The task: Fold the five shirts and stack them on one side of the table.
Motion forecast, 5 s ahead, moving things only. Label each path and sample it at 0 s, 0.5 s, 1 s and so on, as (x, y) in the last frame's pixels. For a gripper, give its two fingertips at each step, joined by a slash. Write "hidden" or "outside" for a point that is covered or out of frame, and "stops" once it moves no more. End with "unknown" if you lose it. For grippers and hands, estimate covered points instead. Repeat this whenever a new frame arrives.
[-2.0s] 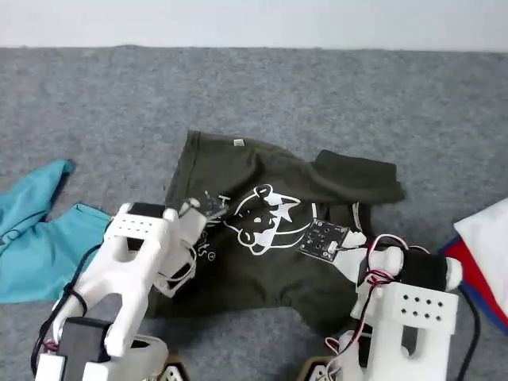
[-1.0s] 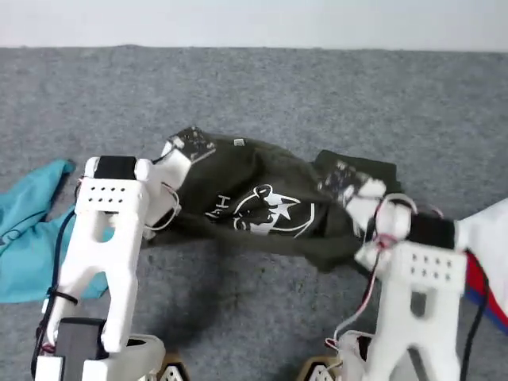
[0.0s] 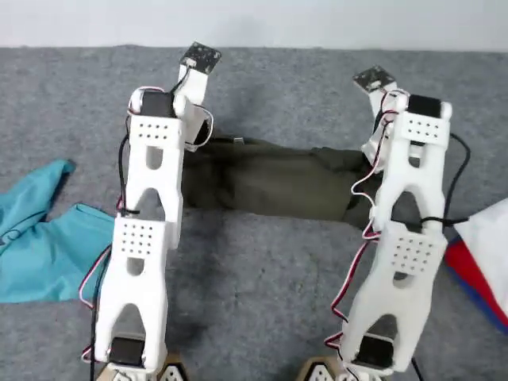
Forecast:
dark olive green T-shirt: (282, 181) (282, 181) (282, 181) (282, 181) (279, 181) (284, 184) (293, 188) (303, 192) stops
left gripper: (186, 157)/(182, 156) (181, 149)/(162, 149) (173, 191)/(154, 188) (171, 219)/(153, 213) (155, 231)/(138, 225) (145, 225)/(127, 220) (146, 209)/(127, 205) (147, 193)/(127, 190) (216, 171)/(196, 169) (218, 178)/(210, 175) (209, 164)/(197, 163)
right gripper: (375, 170)/(381, 169) (381, 157)/(396, 158) (381, 199)/(397, 199) (367, 229)/(382, 225) (352, 231)/(364, 225) (364, 224)/(373, 220) (389, 223)/(396, 220) (414, 221)/(420, 219) (421, 212)/(427, 210) (421, 213)/(426, 211) (415, 212)/(422, 210)

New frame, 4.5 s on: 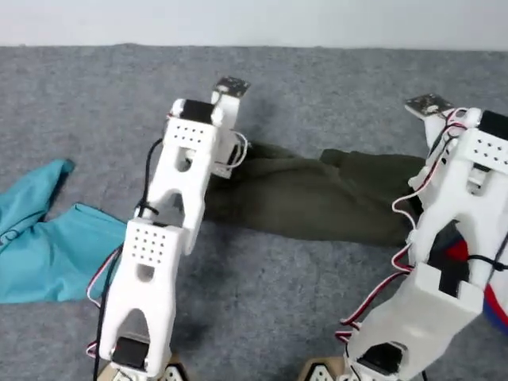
dark olive green T-shirt: (303, 192) (303, 192) (302, 191) (302, 190) (302, 190) (302, 190) (302, 191) (293, 197) (264, 213) (251, 221) (243, 221)
left gripper: (218, 178)/(210, 175) (209, 164)/(197, 163) (200, 151)/(183, 151) (187, 141)/(167, 142) (188, 181)/(155, 186) (198, 200)/(169, 202) (196, 190)/(186, 191) (188, 214)/(181, 214) (141, 244)/(135, 244) (143, 268)/(133, 268) (123, 257)/(100, 259)
right gripper: (421, 213)/(426, 211) (415, 212)/(422, 210) (409, 210)/(418, 209) (400, 209)/(411, 207) (386, 220)/(400, 217) (384, 229)/(398, 225) (384, 229)/(398, 225) (384, 229)/(398, 225) (384, 229)/(398, 225) (364, 217)/(381, 214) (337, 208)/(359, 202)

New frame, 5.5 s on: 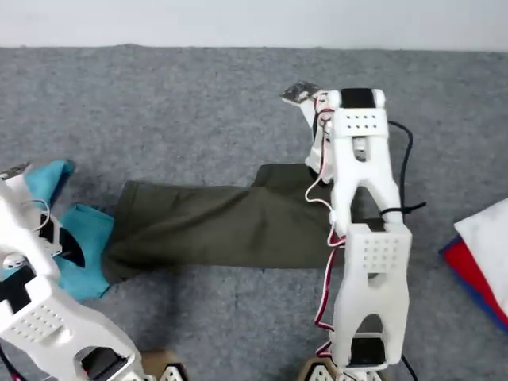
left gripper: (83, 268)/(62, 270) (83, 268)/(62, 270) (85, 269)/(62, 272) (90, 276)/(63, 282) (90, 276)/(63, 282) (95, 282)/(67, 288) (96, 289)/(71, 295) (94, 292)/(73, 297) (96, 296)/(76, 299) stops
right gripper: (321, 184)/(344, 176) (321, 189)/(336, 180) (323, 185)/(329, 182) (319, 204)/(326, 200) (317, 221)/(324, 218) (318, 221)/(331, 217) (309, 220)/(327, 214) (303, 222)/(319, 214) (308, 203)/(317, 199) (310, 191)/(316, 189) (303, 213)/(309, 210)

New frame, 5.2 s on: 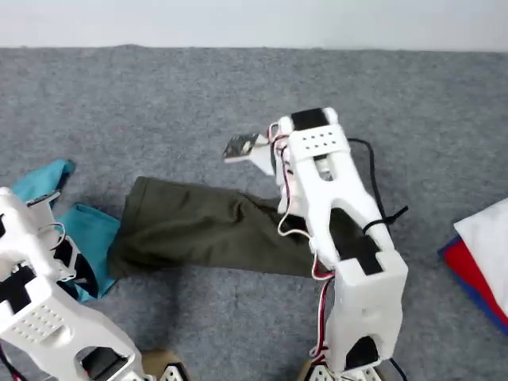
dark olive green T-shirt: (237, 231) (234, 234) (234, 234) (234, 234) (234, 234) (234, 234) (240, 232) (265, 233) (293, 237) stops
left gripper: (97, 298)/(77, 300) (102, 305)/(82, 305) (88, 269)/(65, 270) (129, 215)/(101, 217) (162, 197)/(137, 200) (160, 201)/(144, 203) (175, 204)/(168, 204) (253, 222)/(247, 219) (330, 242)/(324, 237) (312, 213)/(298, 208) (277, 198)/(255, 191)
right gripper: (298, 229)/(305, 225) (283, 256)/(289, 252) (291, 244)/(305, 238) (325, 239)/(342, 232) (343, 243)/(359, 235) (351, 244)/(368, 236) (360, 247)/(376, 239) (390, 257)/(406, 250) (441, 277)/(457, 271) (417, 274)/(432, 269) (382, 269)/(398, 263)

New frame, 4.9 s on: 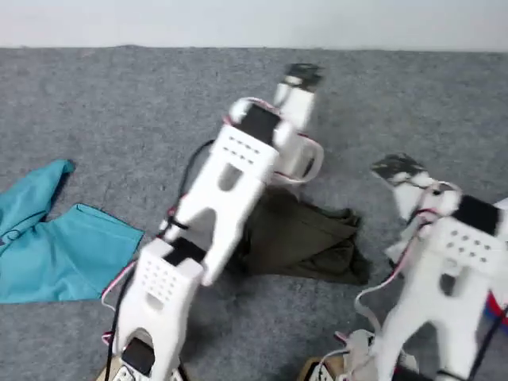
dark olive green T-shirt: (291, 238) (291, 238) (291, 238) (291, 238) (297, 240) (310, 245) (303, 248) (303, 248) (303, 248) (309, 248) (315, 248)
left gripper: (298, 190)/(278, 184) (191, 226)/(161, 217) (146, 252)/(115, 246) (135, 261)/(103, 257) (135, 261)/(103, 257) (135, 261)/(103, 257) (135, 261)/(103, 257) (141, 278)/(110, 275) stops
right gripper: (397, 272)/(413, 268) (323, 257)/(340, 247) (300, 240)/(318, 229) (301, 238)/(315, 230) (329, 254)/(336, 250) (376, 276)/(383, 273) (373, 284)/(389, 279) (316, 267)/(332, 257) (316, 268)/(327, 262) (345, 271)/(355, 266) (374, 274)/(383, 270)

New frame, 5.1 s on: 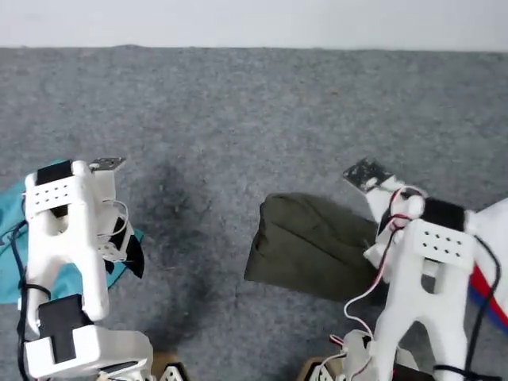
dark olive green T-shirt: (316, 248) (313, 250) (310, 249) (306, 233) (304, 233) (307, 233) (310, 233) (310, 234) (308, 235) stops
left gripper: (141, 278)/(110, 275) (164, 270)/(134, 264) (182, 266)/(152, 256) (182, 273)/(152, 264) (182, 273)/(152, 264) (182, 273)/(152, 264) (182, 273)/(152, 264) (182, 275)/(152, 265) (181, 278)/(152, 268) stops
right gripper: (379, 275)/(388, 271) (365, 269)/(375, 267) (349, 259)/(360, 258) (322, 230)/(333, 232) (319, 232)/(332, 232) (332, 226)/(344, 226) (344, 221)/(357, 220) (345, 225)/(358, 223) (338, 236)/(350, 233) (330, 248)/(343, 243) (332, 246)/(345, 242)

